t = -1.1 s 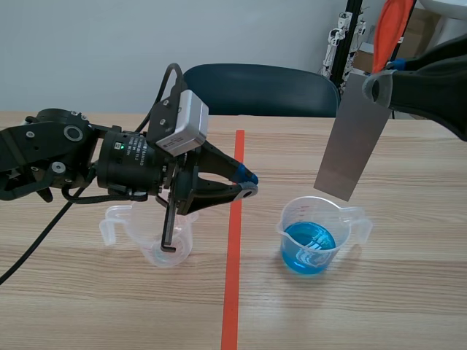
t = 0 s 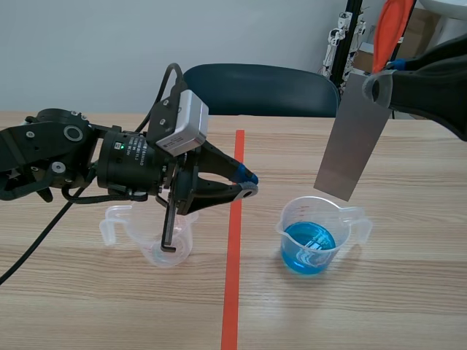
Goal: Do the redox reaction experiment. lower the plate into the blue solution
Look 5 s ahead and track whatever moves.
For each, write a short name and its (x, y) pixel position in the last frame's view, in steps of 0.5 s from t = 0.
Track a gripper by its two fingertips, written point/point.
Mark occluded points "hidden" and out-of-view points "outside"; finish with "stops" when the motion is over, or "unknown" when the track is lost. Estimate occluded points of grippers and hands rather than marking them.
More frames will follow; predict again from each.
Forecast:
metal plate with orange handle: (360, 114) (360, 115) (358, 119) (349, 144) (339, 170) (329, 191) (318, 203) (324, 203) stops
robot's left gripper: (250, 177)/(250, 177) (250, 176)/(250, 176) (236, 169)/(236, 169) (135, 170)/(135, 170) (39, 229)/(39, 229) outside outside (35, 344)/outside (34, 333)/outside stops
robot's right gripper: (375, 83)/(375, 83) (375, 84)/(375, 83) (371, 90)/(372, 89) (366, 114)/(367, 113) (346, 148)/(346, 147) (333, 171)/(334, 170) (324, 186)/(324, 186) (333, 187)/(333, 186) stops

